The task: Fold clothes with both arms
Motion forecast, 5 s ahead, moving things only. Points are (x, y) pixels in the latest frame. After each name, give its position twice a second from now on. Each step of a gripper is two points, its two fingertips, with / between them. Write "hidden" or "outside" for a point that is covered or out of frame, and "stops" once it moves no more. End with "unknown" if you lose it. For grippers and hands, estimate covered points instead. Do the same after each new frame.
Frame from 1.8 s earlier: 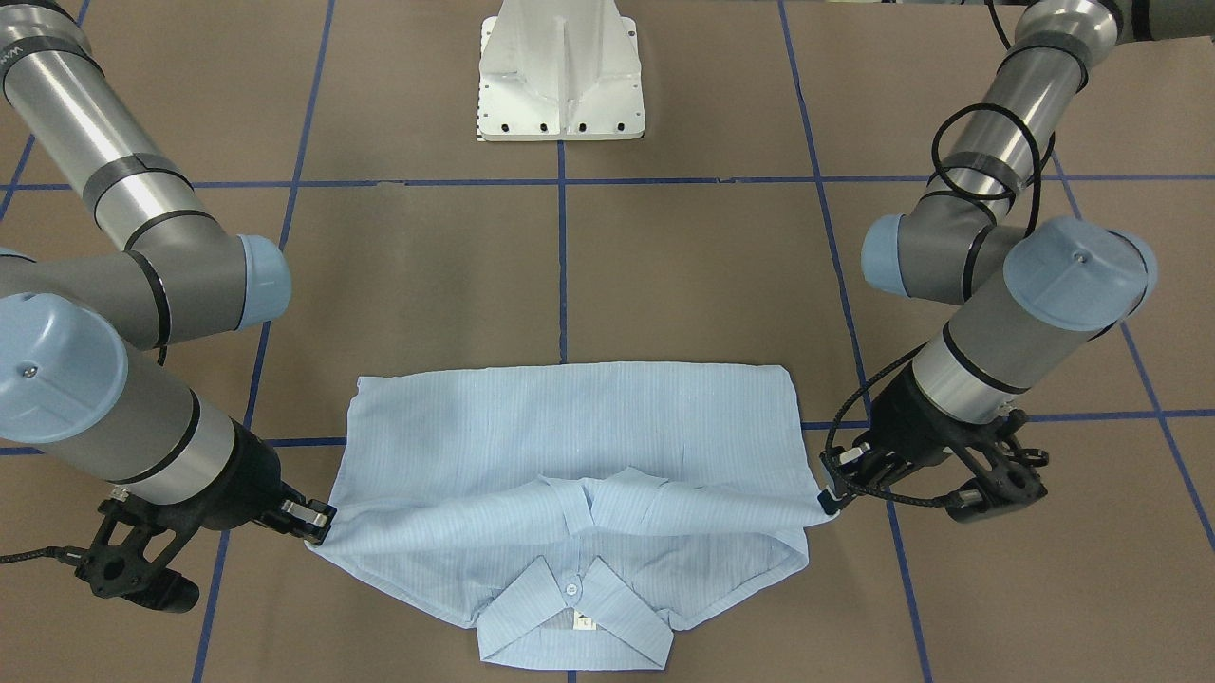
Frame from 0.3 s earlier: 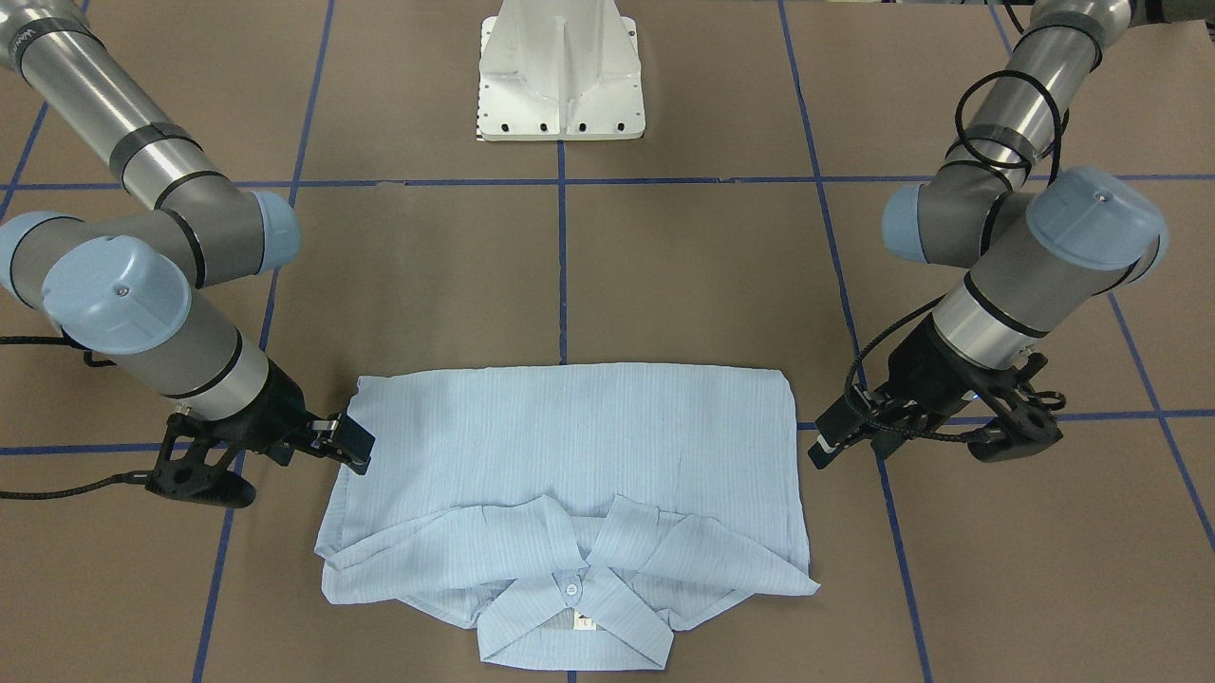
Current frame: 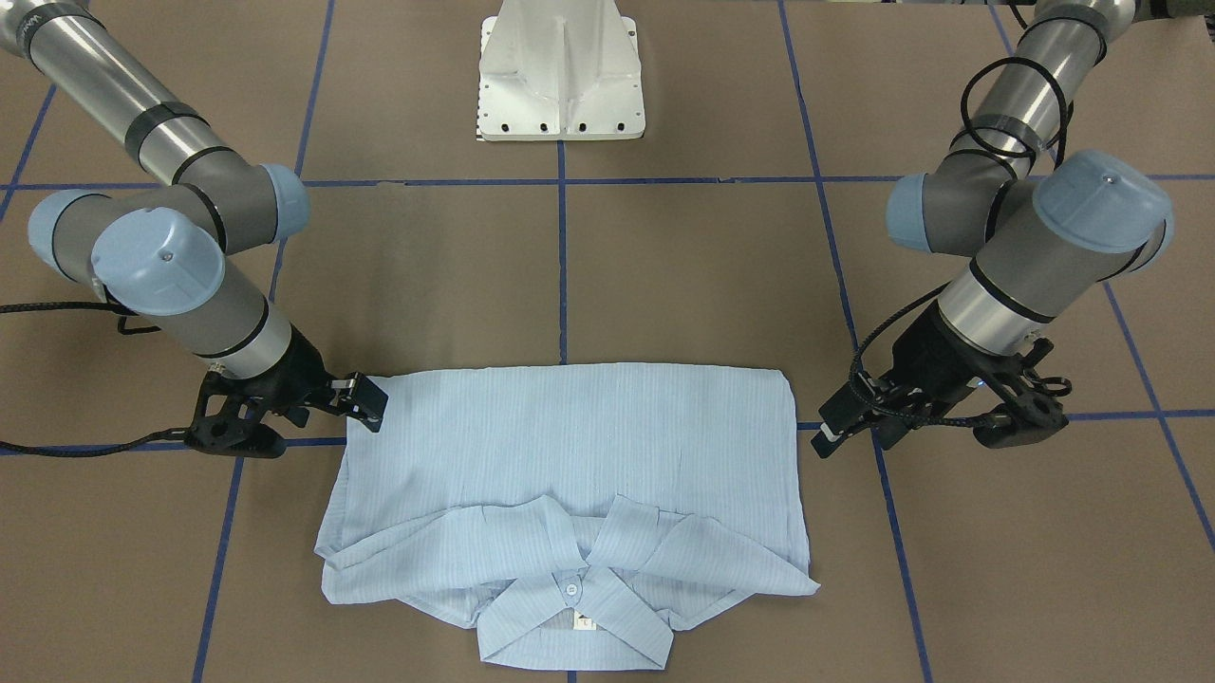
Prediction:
light blue striped shirt: (570, 497) (570, 497) (570, 497) (570, 497) (557, 489) (539, 478) (491, 430) (438, 352) (426, 290) (420, 256) (420, 256)
robot's left gripper: (877, 445)/(819, 451) (877, 442)/(819, 448) (878, 442)/(820, 448) (879, 443)/(822, 448) (881, 442)/(823, 448) (887, 438)/(830, 444) (892, 424)/(837, 429) (886, 409)/(830, 410) (870, 358)/(814, 351) (810, 330)/(754, 320) (675, 296)/(620, 288)
robot's right gripper: (376, 426)/(309, 422) (392, 399)/(341, 397) (360, 412)/(334, 410) (370, 404)/(346, 403) (357, 407)/(352, 407) (339, 384)/(339, 384) (305, 273)/(305, 273) (307, 137)/(307, 137) (371, 39)/(369, 40) (426, 90)/(388, 103) (424, 153)/(365, 170)

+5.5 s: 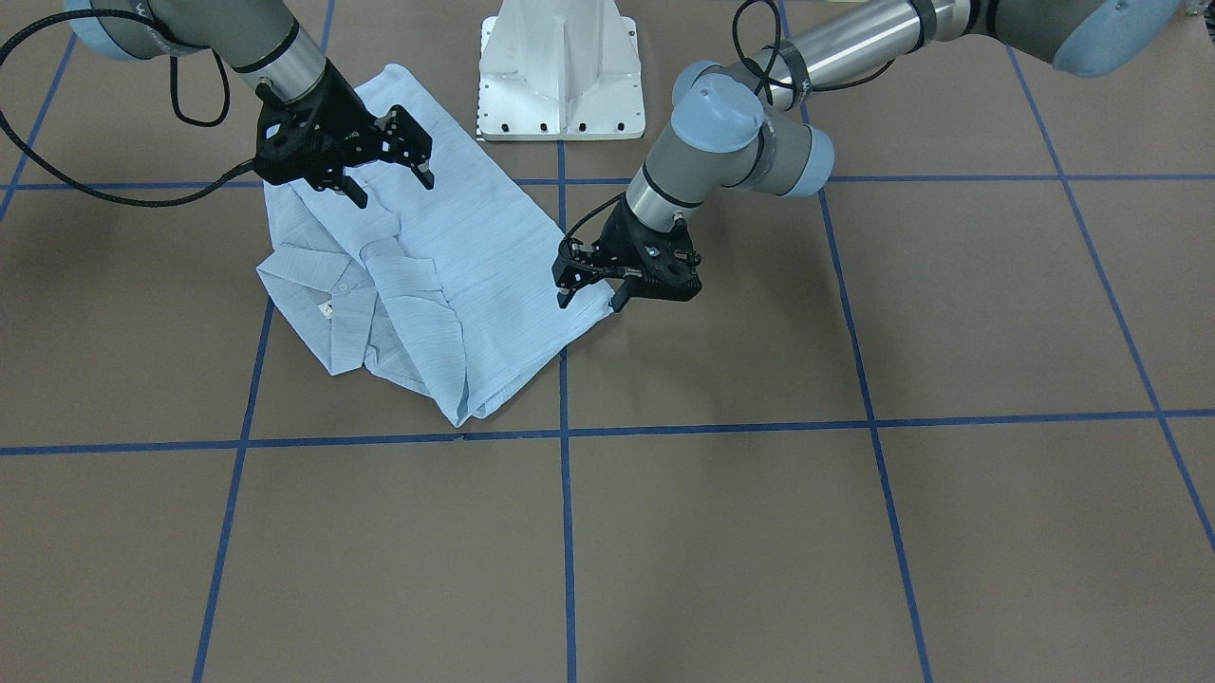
light blue striped shirt: (420, 256) (420, 256) (420, 256) (420, 256) (425, 260) (443, 281) (474, 331) (495, 370) (500, 389) stops
robot's left gripper: (611, 309)/(561, 304) (601, 320)/(557, 316) (611, 322)/(567, 319) (592, 320)/(583, 320) (594, 325)/(593, 325) (623, 378)/(623, 378) (634, 472)/(634, 472) (627, 540)/(626, 540) (599, 572)/(599, 572) (685, 546)/(644, 540) (840, 445)/(775, 429)
robot's right gripper: (430, 187)/(369, 205) (433, 192)/(371, 209) (433, 192)/(371, 210) (433, 193)/(371, 210) (430, 196)/(368, 213) (424, 201)/(362, 218) (417, 209)/(354, 225) (411, 217)/(348, 232) (417, 224)/(353, 240) (431, 239)/(365, 252) (463, 238)/(393, 248)

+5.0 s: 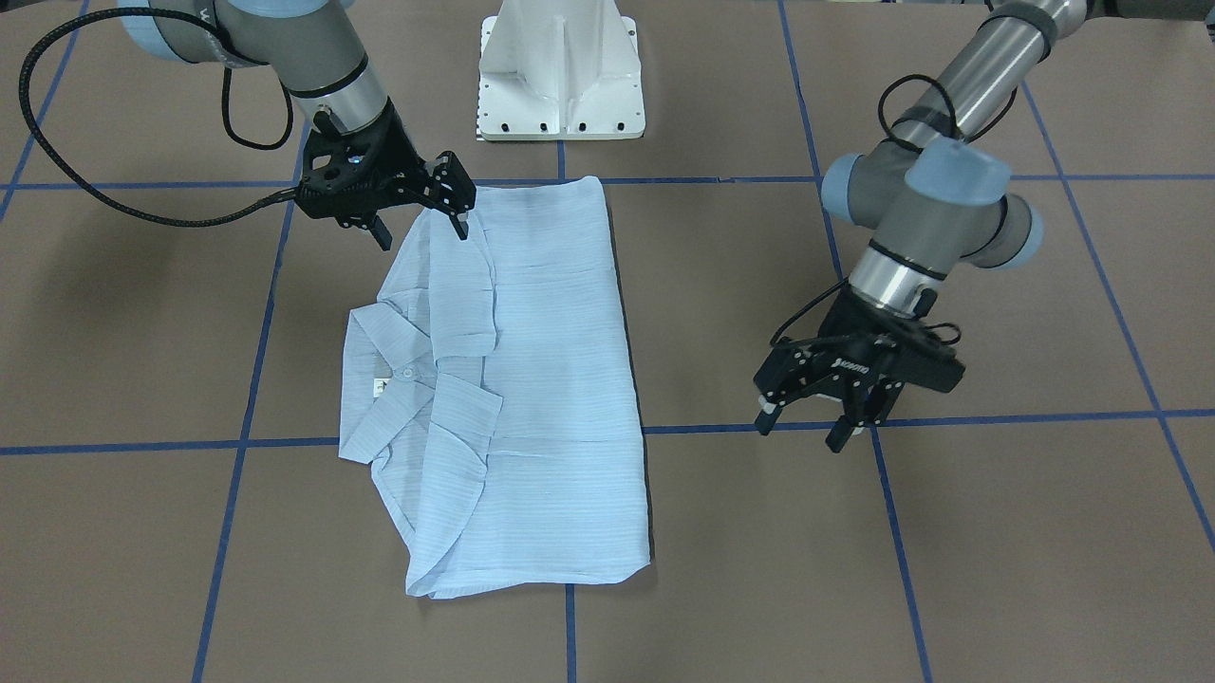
robot's left gripper: (828, 451)/(763, 434) (968, 405)/(900, 390) (1012, 391)/(943, 370) (1028, 359)/(958, 333) (1048, 347)/(978, 321) (1026, 349)/(958, 325) (997, 348)/(931, 330) (918, 337)/(859, 320) (875, 323)/(819, 305) (864, 322)/(809, 303) (861, 323)/(806, 304)
robot's right gripper: (462, 237)/(392, 247) (475, 237)/(403, 250) (471, 247)/(398, 260) (466, 251)/(392, 263) (467, 249)/(393, 262) (466, 244)/(393, 255) (483, 230)/(416, 240) (480, 221)/(416, 229) (476, 211)/(415, 218) (474, 217)/(415, 225) (472, 220)/(413, 229)

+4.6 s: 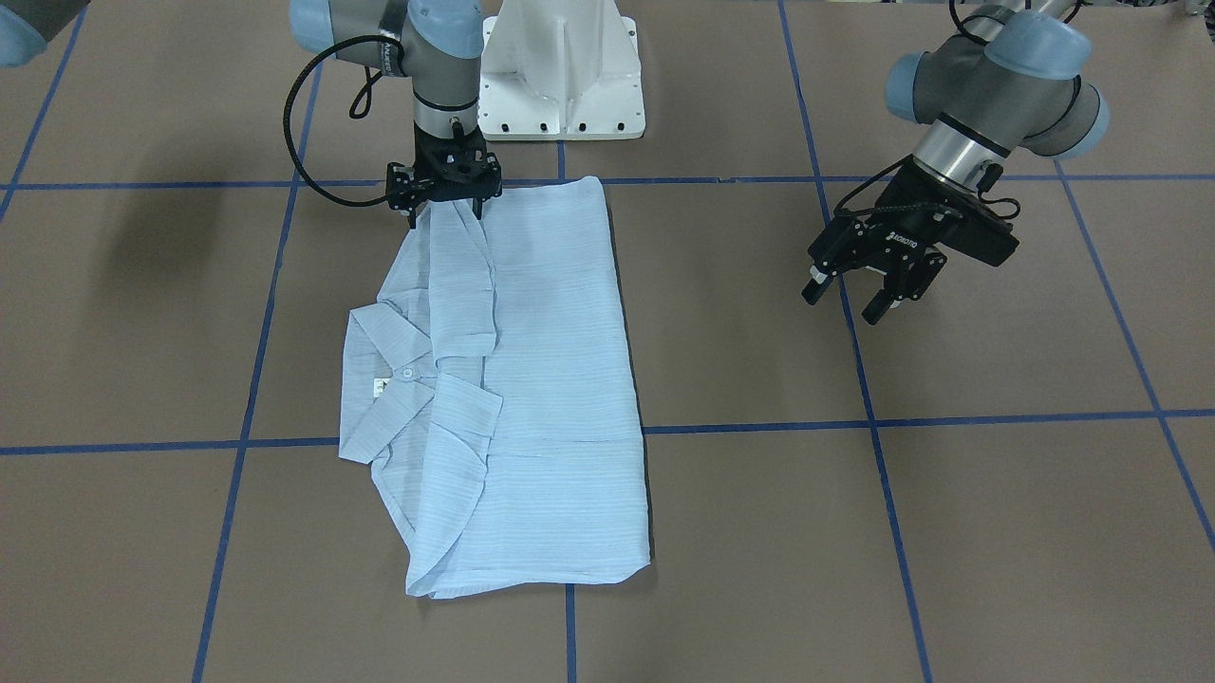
robot's left gripper: (864, 322)/(808, 303) (861, 323)/(806, 304) (846, 328)/(790, 308) (831, 330)/(775, 309) (823, 334)/(767, 313) (821, 336)/(764, 314) (806, 343)/(750, 322) (795, 346)/(739, 324) (781, 349)/(725, 326) (725, 311)/(673, 291) (653, 234)/(603, 220)
robot's right gripper: (474, 218)/(415, 226) (472, 221)/(413, 230) (453, 239)/(392, 248) (417, 251)/(355, 258) (360, 235)/(294, 240) (379, 228)/(311, 235) (440, 251)/(372, 261) (435, 299)/(367, 312) (437, 321)/(369, 338) (421, 276)/(351, 295) (400, 237)/(328, 254)

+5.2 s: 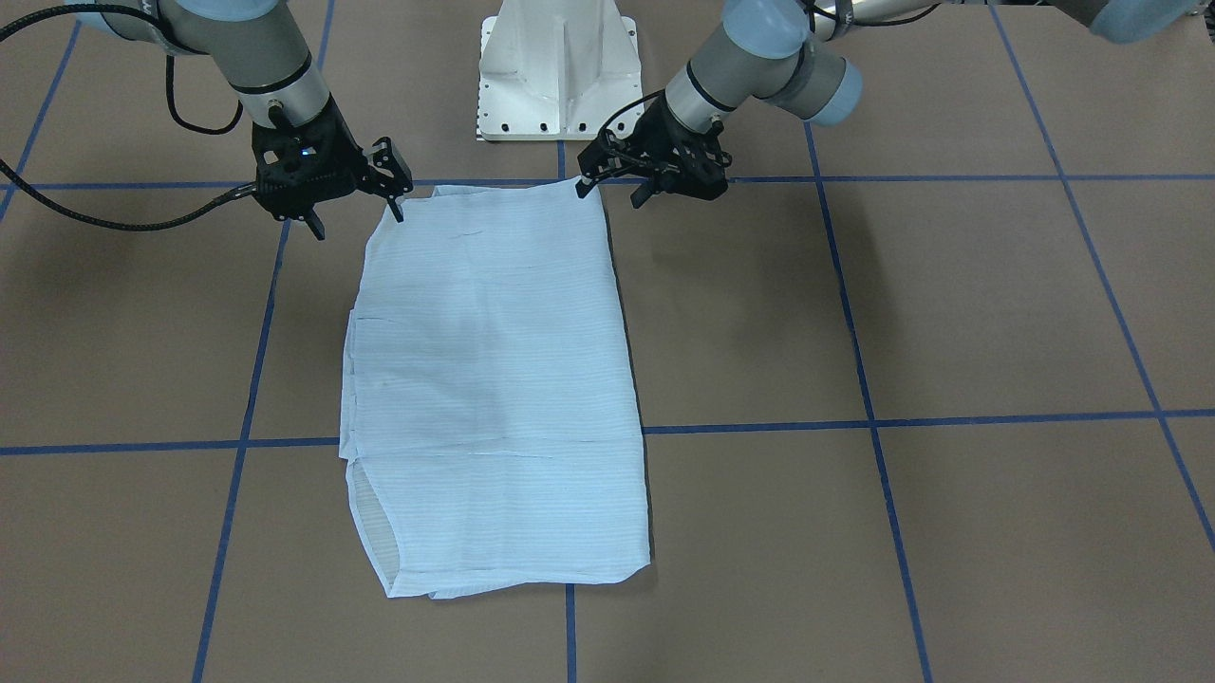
robot's left gripper: (627, 203)/(577, 193) (599, 176)/(549, 172) (599, 181)/(554, 179) (596, 188)/(560, 187) (595, 195)/(565, 194) (595, 196)/(566, 196) (591, 198)/(568, 197) (579, 198)/(579, 198) stops
robot's right gripper: (398, 219)/(326, 236) (397, 212)/(326, 227) (398, 214)/(326, 229) (397, 214)/(326, 229) (396, 215)/(324, 229) (395, 216)/(324, 230) (396, 215)/(324, 230) (408, 213)/(338, 222) (466, 201)/(405, 190) (464, 217)/(416, 190) (462, 216)/(418, 186)

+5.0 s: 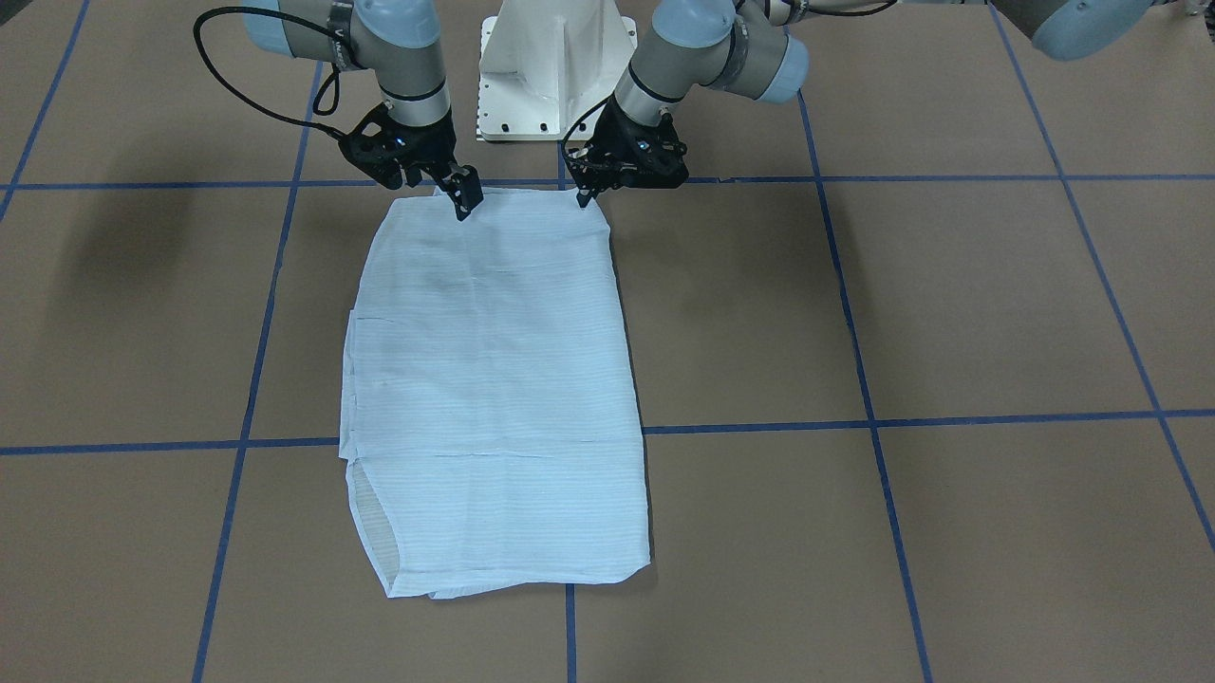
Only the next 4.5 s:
robot's right gripper: (462, 217)/(417, 186) (464, 205)/(419, 175) (463, 204)/(420, 176) (460, 206)/(421, 181) (449, 202)/(433, 191) (441, 197)/(440, 197) (441, 197)/(440, 197) (440, 197)/(440, 197) (437, 200)/(437, 200) (450, 206)/(428, 191)

